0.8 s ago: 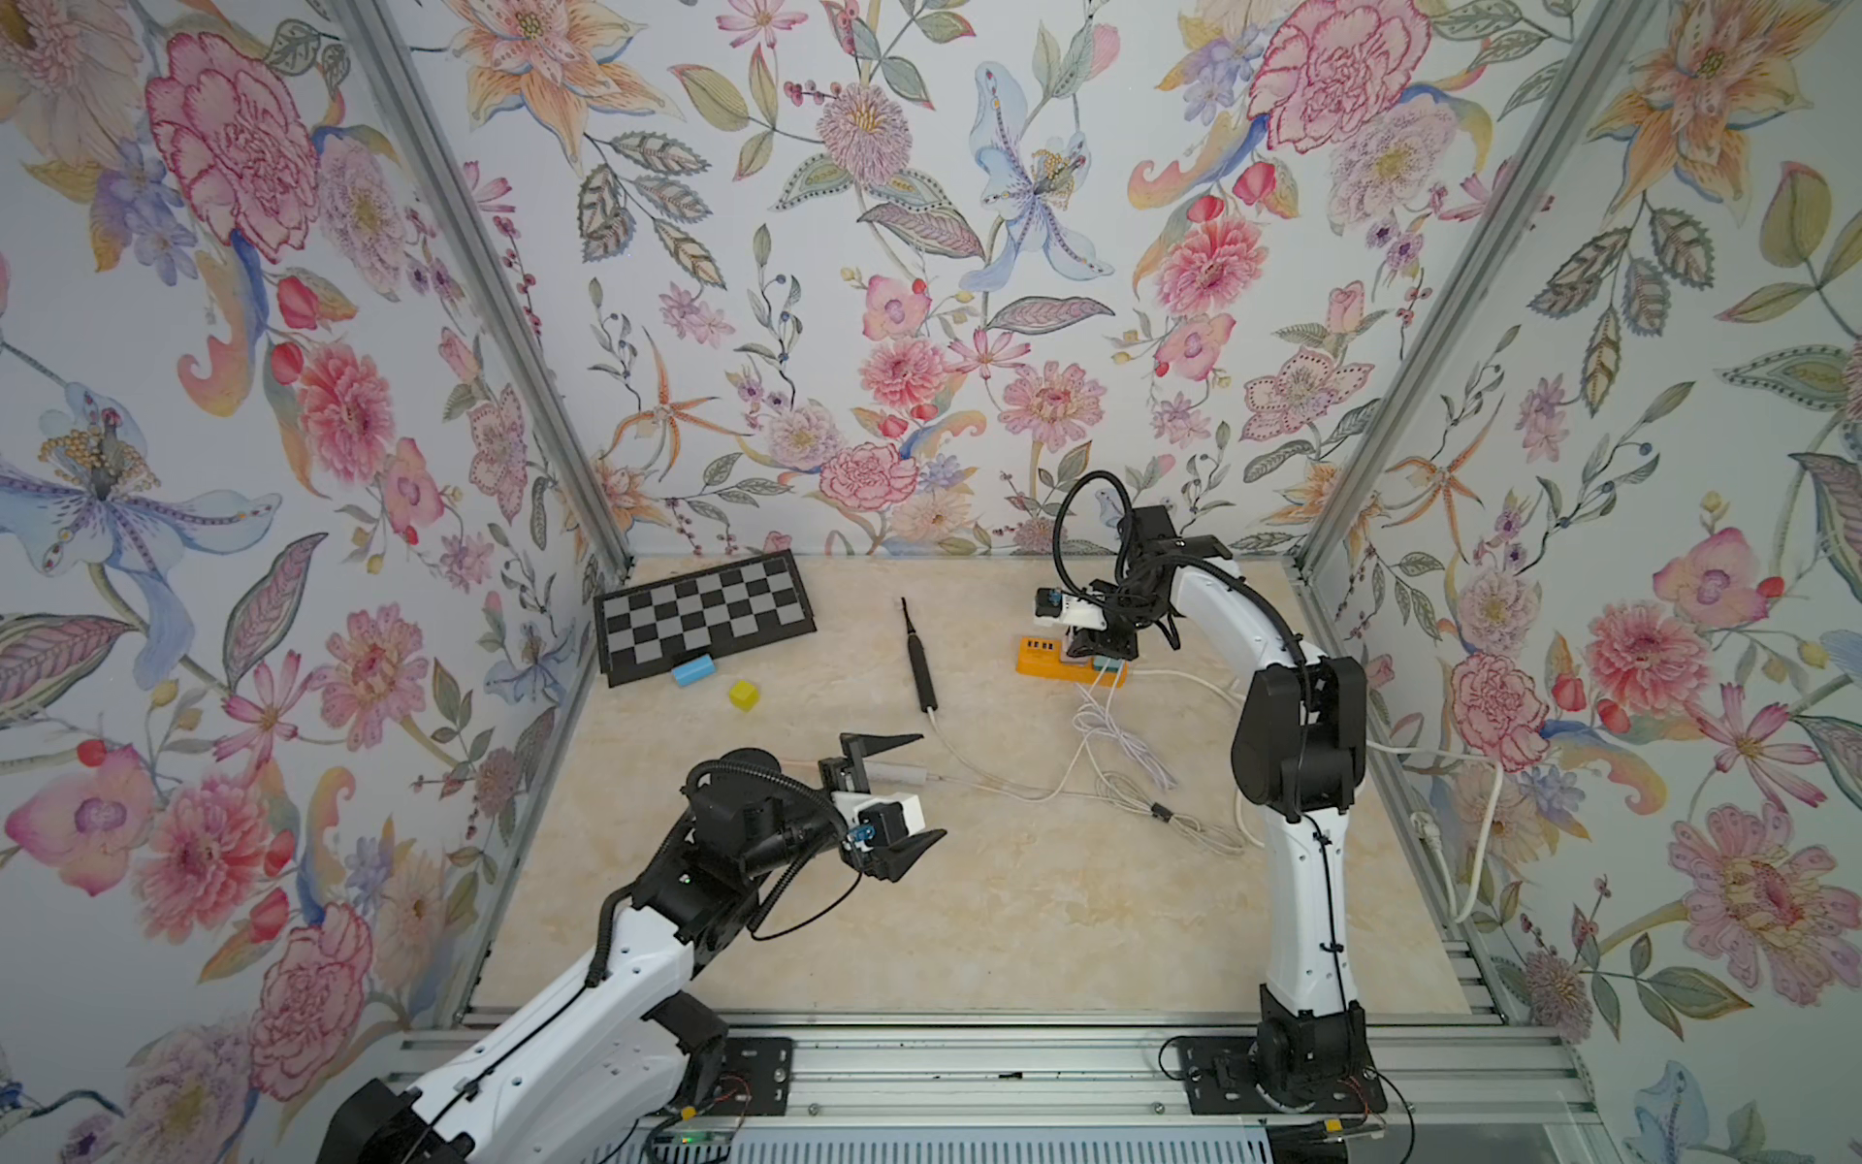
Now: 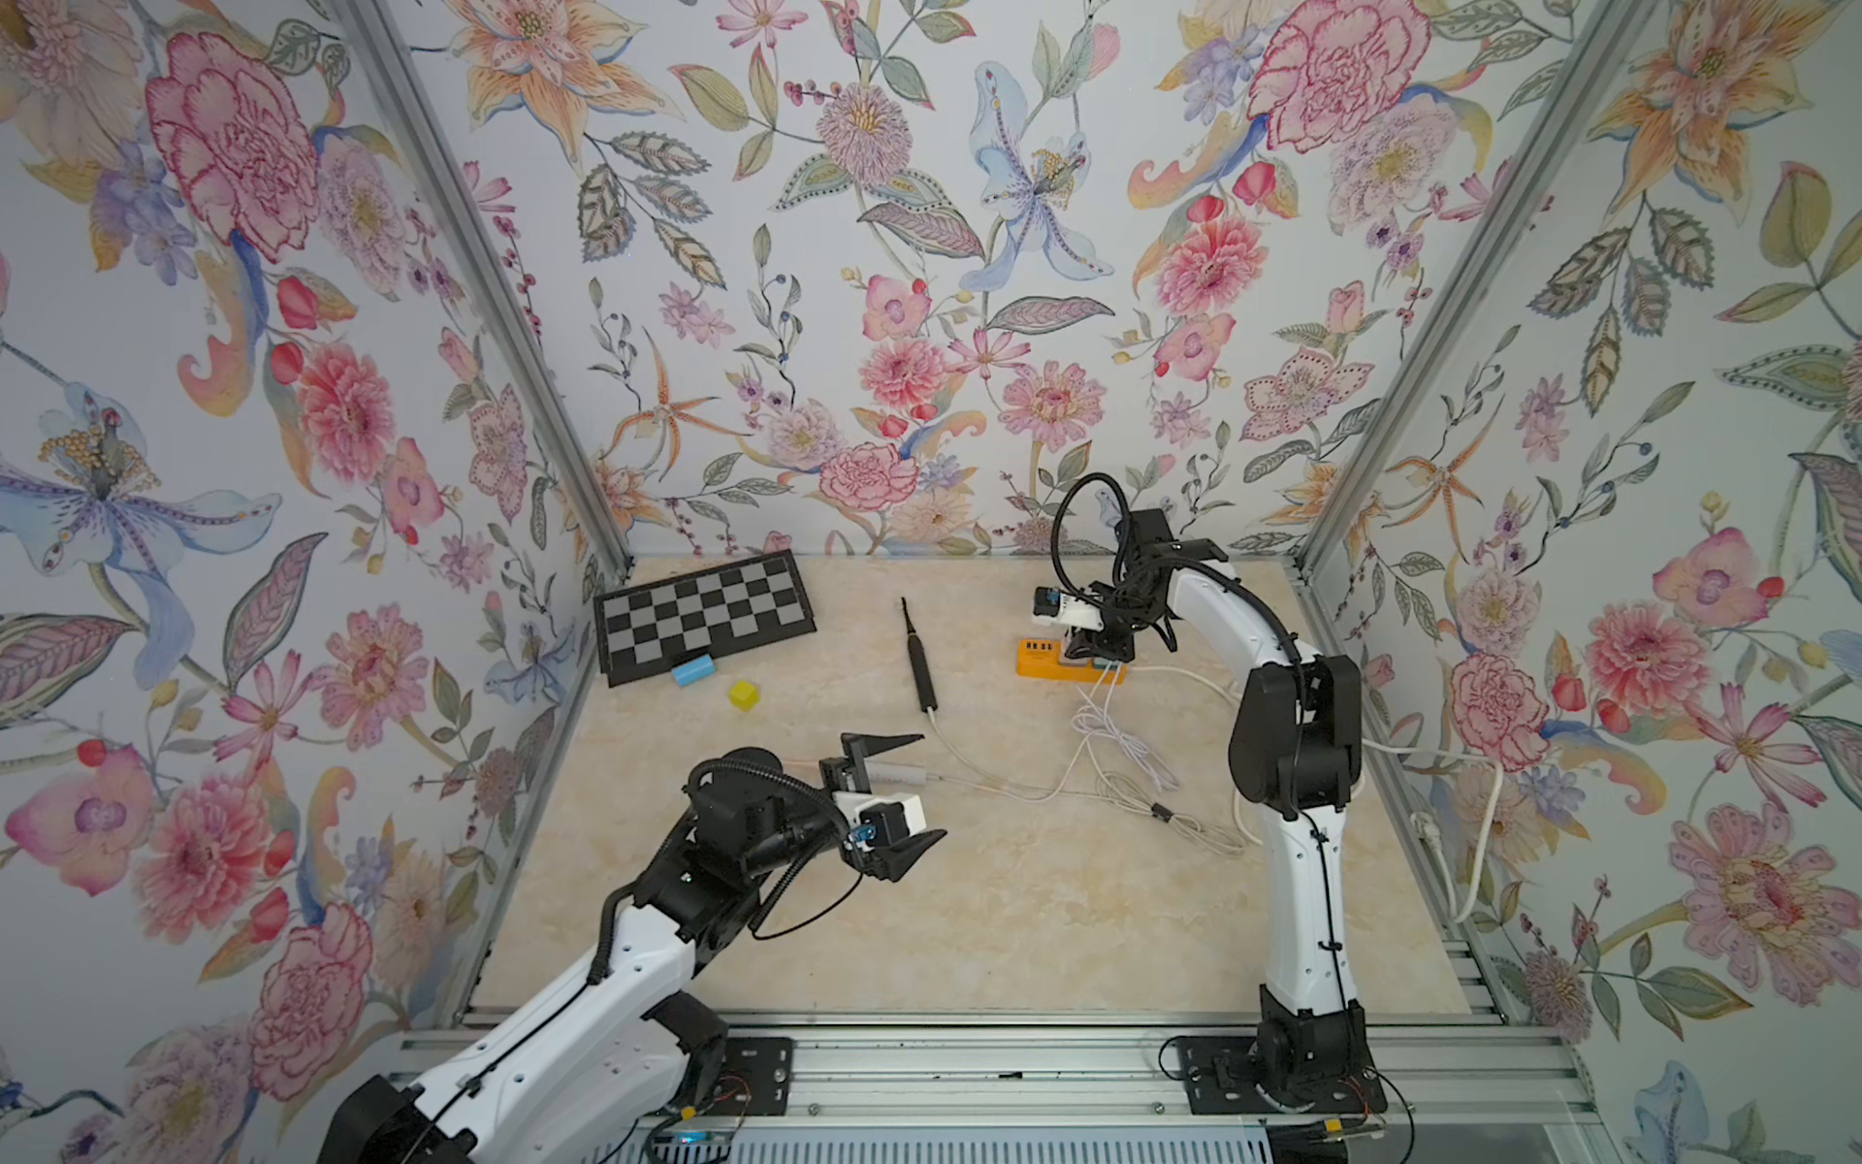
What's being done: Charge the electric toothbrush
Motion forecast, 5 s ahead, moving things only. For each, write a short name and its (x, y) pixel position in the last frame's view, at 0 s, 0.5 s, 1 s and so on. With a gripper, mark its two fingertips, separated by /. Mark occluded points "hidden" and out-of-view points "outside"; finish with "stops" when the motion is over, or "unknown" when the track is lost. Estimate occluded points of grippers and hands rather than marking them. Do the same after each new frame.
robot's right gripper: (1070, 656)/(1070, 642) (1075, 665)/(1075, 648) (1077, 673)/(1077, 630) (1079, 672)/(1086, 623) (1080, 660)/(1085, 631) (1071, 670)/(1075, 642) (1067, 698)/(1083, 644) (1065, 688)/(1100, 647) (1053, 673)/(1105, 648) (1065, 654)/(1093, 653) (1089, 650)/(1103, 649)

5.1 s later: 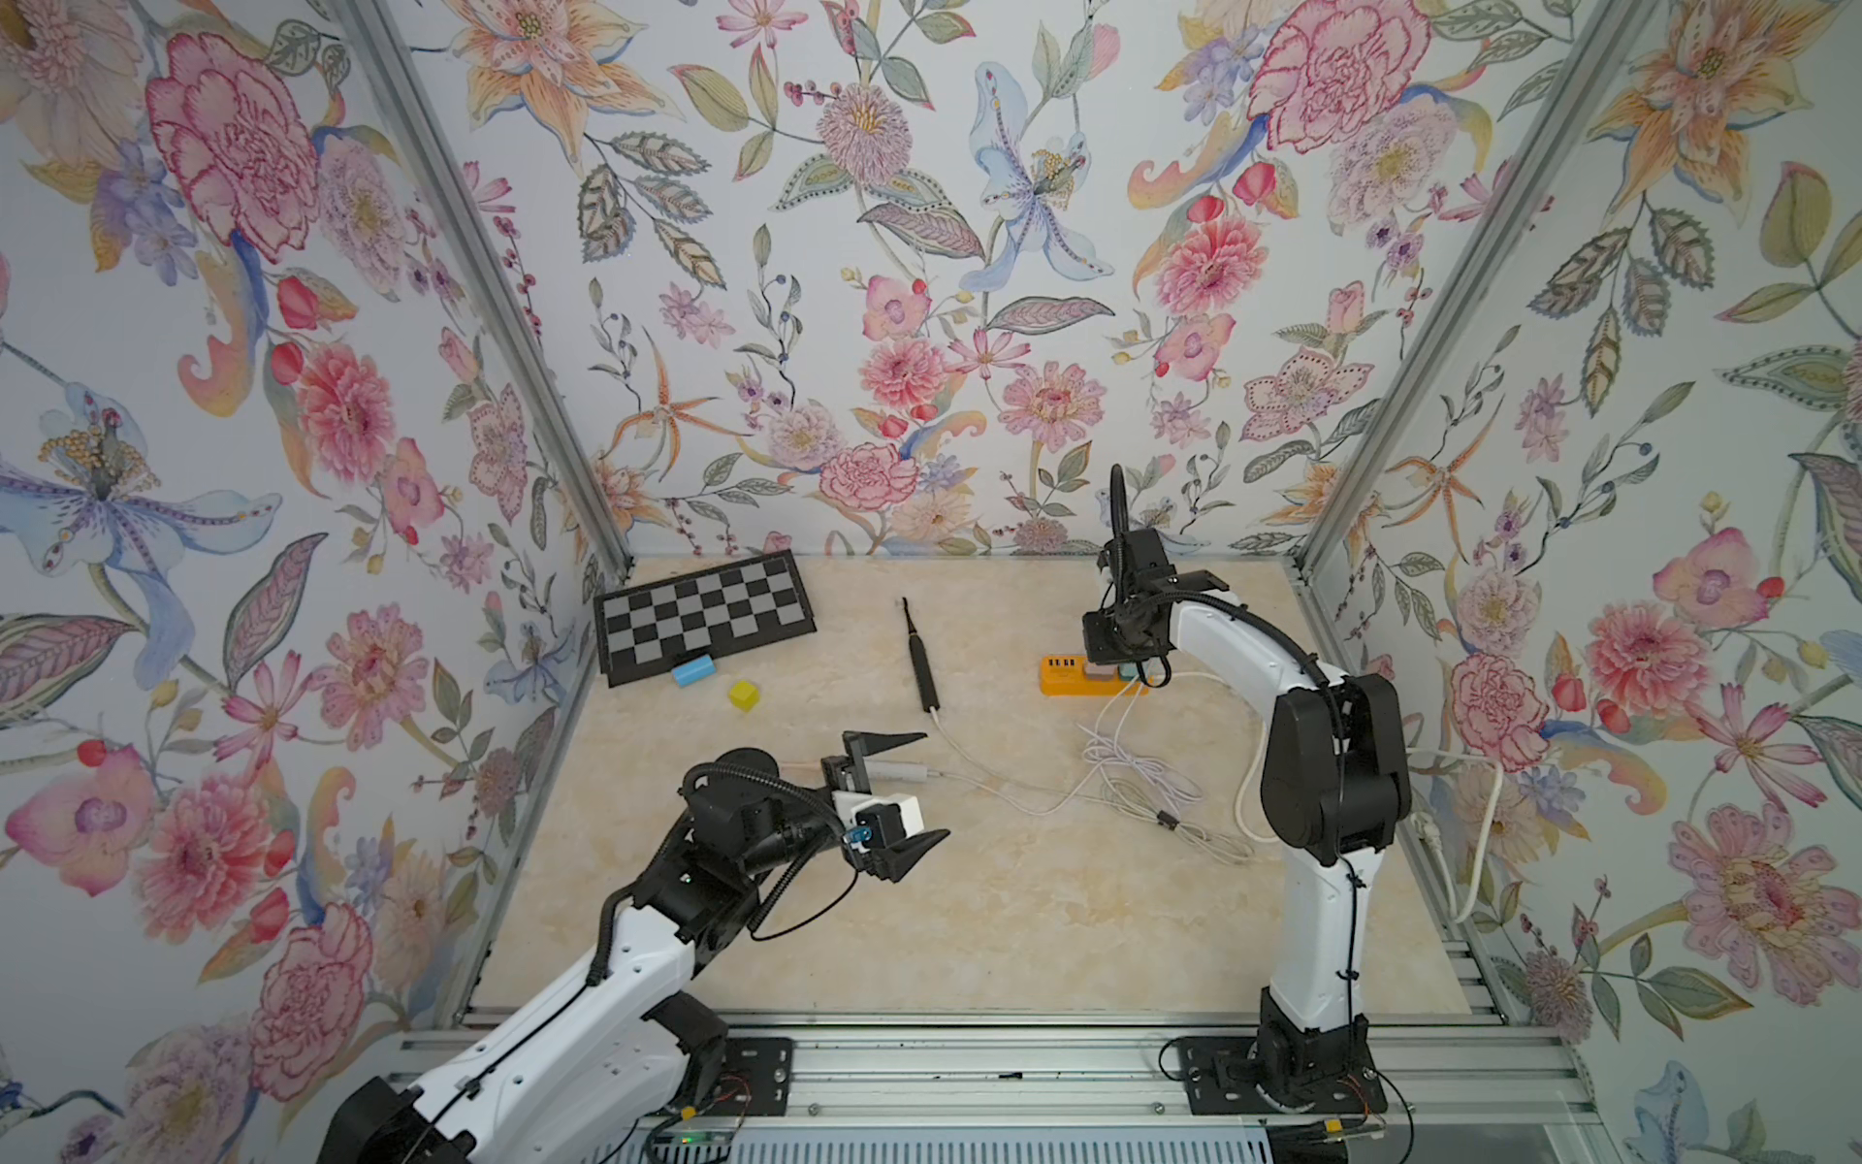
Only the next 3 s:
robot's left gripper: (925, 741)/(949, 831) (925, 740)/(950, 830) (925, 740)/(950, 830) (925, 740)/(950, 830) (805, 657)/(884, 689) (656, 726)/(733, 715) (668, 714)/(743, 707)
robot's right gripper: (1096, 650)/(1110, 649) (1094, 651)/(1108, 650) (1085, 656)/(1106, 655) (1029, 705)/(1081, 715) (1010, 659)/(1068, 660) (1176, 731)/(1248, 733) (1196, 727)/(1270, 735)

